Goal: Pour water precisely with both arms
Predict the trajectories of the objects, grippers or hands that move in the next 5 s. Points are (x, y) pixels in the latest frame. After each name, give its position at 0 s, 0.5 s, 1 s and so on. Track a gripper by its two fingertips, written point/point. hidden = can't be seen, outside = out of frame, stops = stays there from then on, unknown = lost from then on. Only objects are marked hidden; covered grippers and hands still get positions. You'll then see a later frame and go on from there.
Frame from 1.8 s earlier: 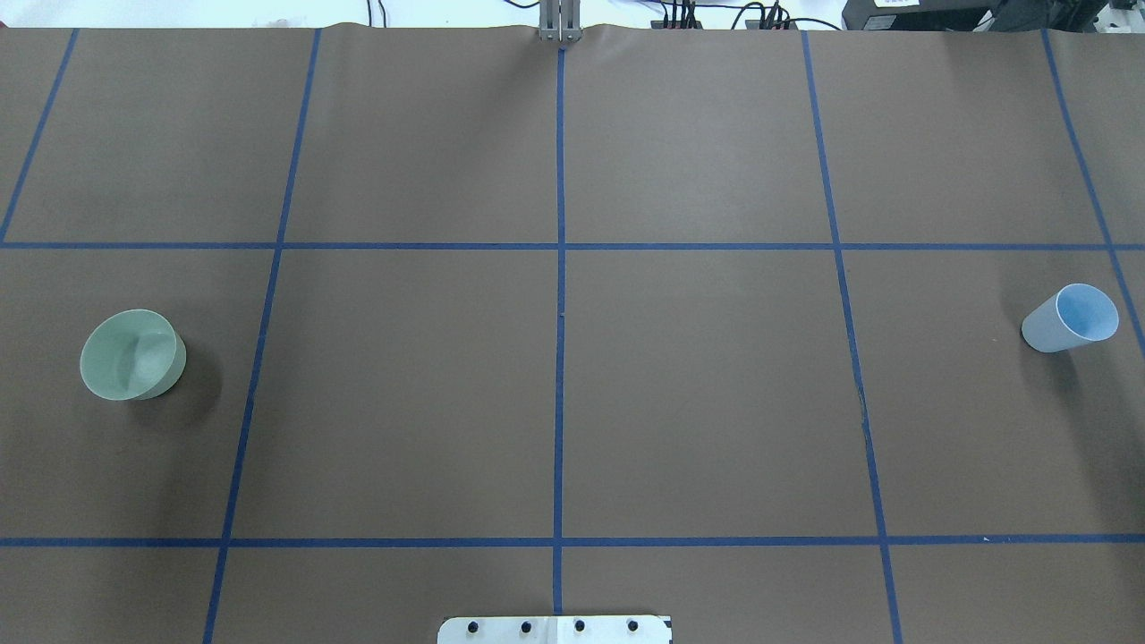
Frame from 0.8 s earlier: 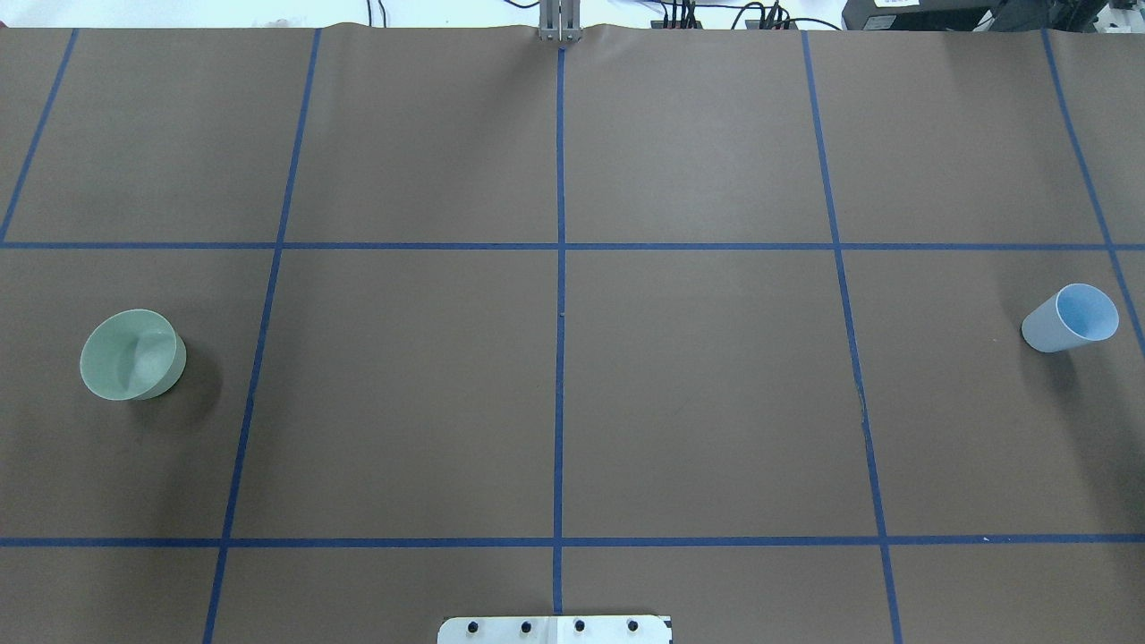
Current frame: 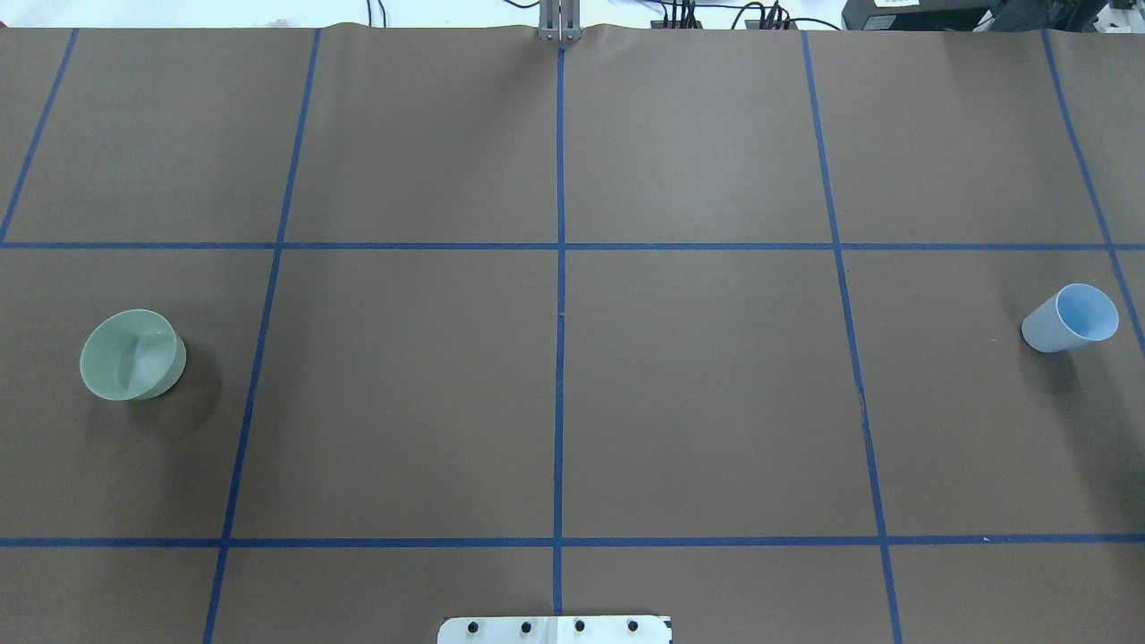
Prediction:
pale green bowl: (132, 354) (132, 354) (132, 354) (132, 354) (136, 351) (136, 302) (279, 247) (418, 212) (515, 239) (557, 253) (555, 258)
robot's left gripper: outside (10, 305)/(74, 289) (53, 358)/(118, 348) (63, 374)/(117, 364) (100, 369)/(106, 367) (97, 325)/(99, 325) (195, 221)/(197, 220) (404, 241)/(406, 240) (509, 265)/(511, 264) (523, 280)/(529, 275) (487, 244)/(531, 213)

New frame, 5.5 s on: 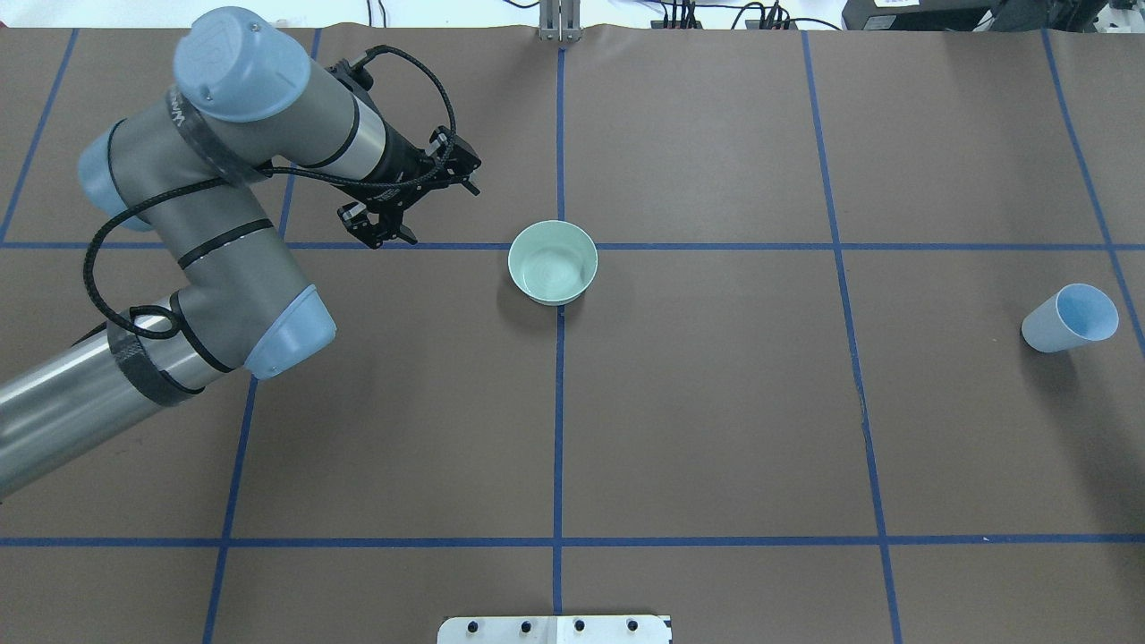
robot's left gripper: (414, 235)/(470, 191) (388, 243)/(444, 198) (382, 245)/(439, 200) (363, 247)/(422, 207) (313, 267)/(380, 235) (308, 269)/(375, 238) stops
robot's right gripper: outside outside (1092, 329)/outside (1071, 349)/(1143, 361) (1056, 355)/(1129, 364) (1043, 338)/(1113, 346) (1030, 327)/(1100, 335) (1021, 325)/(1090, 333) (1017, 325)/(1085, 332) (1018, 325)/(1084, 333) (1024, 324)/(1075, 329)

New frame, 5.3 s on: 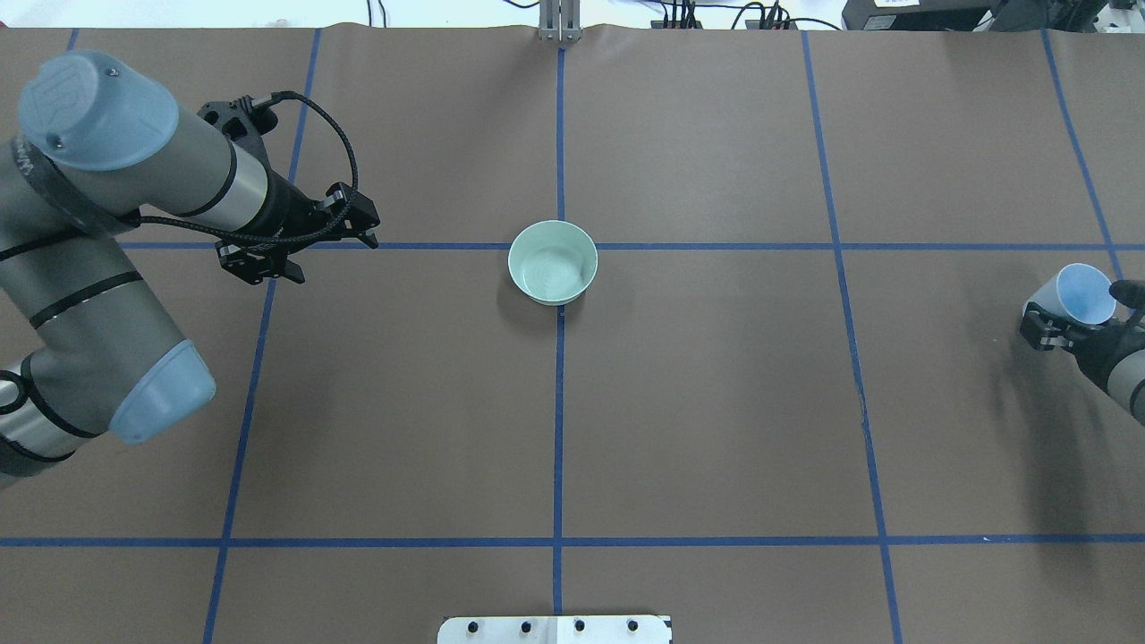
light blue cup: (1070, 299) (1050, 238) (951, 169) (849, 165) (749, 183) (662, 207) (626, 248) (613, 248) hidden hidden (617, 238)
robot's left gripper: (304, 273)/(371, 241) (278, 262)/(346, 232) (205, 253)/(276, 232) (188, 248)/(260, 228) (165, 239)/(238, 222) (132, 234)/(206, 222) (84, 229)/(159, 223) (70, 229)/(145, 223) stops
robot's right gripper: (1028, 311)/(1080, 315) (1010, 251)/(1057, 258) (914, 183)/(960, 174) (781, 188)/(821, 165) (694, 220)/(730, 186) (658, 248)/(687, 205) (623, 282)/(648, 237) (611, 280)/(632, 234) (614, 274)/(625, 222) (622, 272)/(626, 219) (628, 267)/(628, 215)

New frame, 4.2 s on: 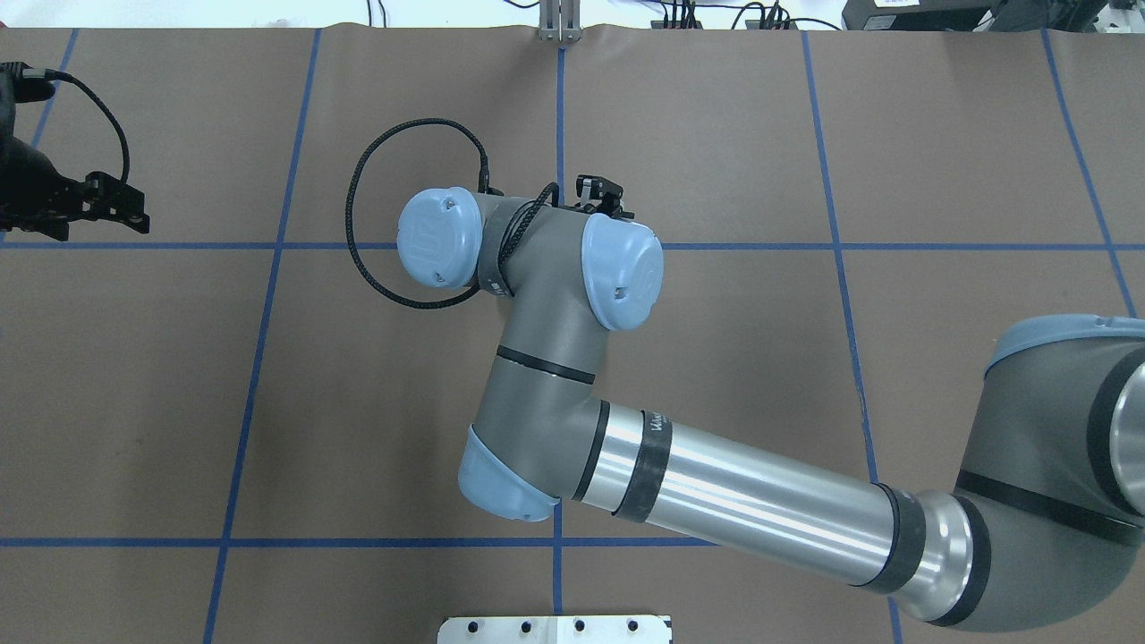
light blue cup: hidden hidden (616, 235) (610, 226) (604, 217) (618, 180) (717, 180) (859, 203) (989, 226) (1013, 244) (1010, 256)
robot's right gripper: (616, 275)/(624, 223) (625, 268)/(627, 216) (630, 267)/(627, 214) (627, 264)/(623, 212) (601, 255)/(607, 203) (616, 231)/(652, 188) (687, 196)/(739, 169) (838, 203)/(891, 186) (948, 244)/(995, 237) (974, 261)/(1021, 254) (974, 275)/(1020, 266)

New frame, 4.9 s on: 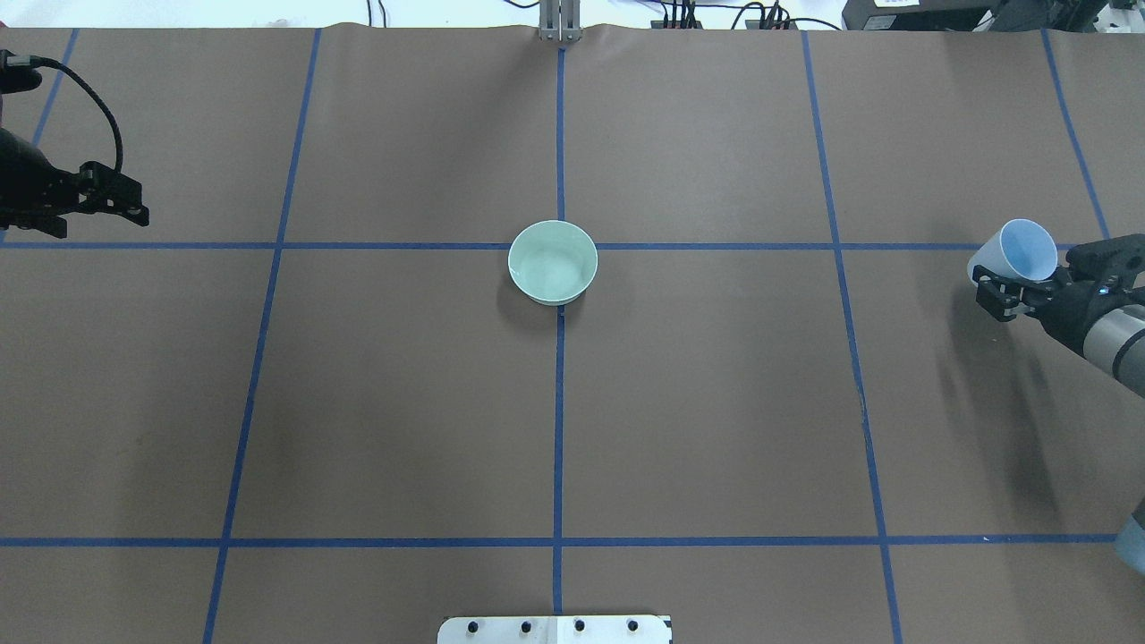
light blue cup: (1013, 256) (997, 257) (982, 259) (974, 261) (974, 264) stops
robot's left gripper: (67, 229)/(143, 219) (67, 229)/(143, 219) (66, 230)/(142, 220) (66, 230)/(142, 220) (66, 229)/(143, 220) (66, 229)/(142, 219) (66, 229)/(142, 219) (66, 229)/(142, 219) (68, 231)/(144, 220) (87, 221)/(162, 210) (239, 205)/(309, 179)
robot's right gripper: (974, 274)/(1020, 265) (963, 278)/(1008, 267) (942, 279)/(986, 268) (936, 281)/(980, 269) (940, 285)/(985, 272) (941, 286)/(986, 274) (941, 290)/(1001, 273) (945, 293)/(1006, 274) (984, 286)/(1045, 264) (1035, 210)/(1098, 188) (1091, 141)/outside

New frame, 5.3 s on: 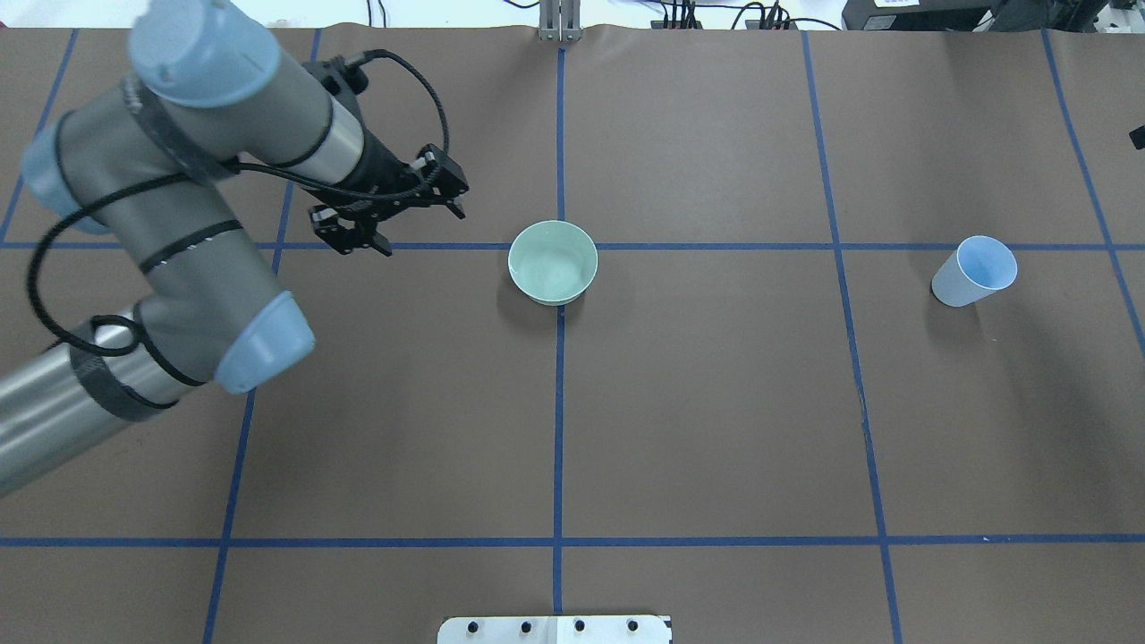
pale green bowl: (553, 263) (553, 263) (553, 263) (553, 263) (541, 252) (528, 240) (514, 228) (361, 232) (229, 263) (154, 315) (100, 373)
robot's left gripper: (387, 245)/(453, 213) (469, 285)/(531, 256) (481, 289)/(540, 263) (486, 284)/(534, 262) (497, 283)/(526, 270) (515, 281)/(516, 281) (490, 249)/(492, 248) (321, 243)/(322, 243) (179, 271)/(181, 270) (109, 323)/(111, 323) (57, 381)/(59, 381)
robot's right gripper: (1131, 146)/outside outside outside outside outside outside outside outside outside outside outside

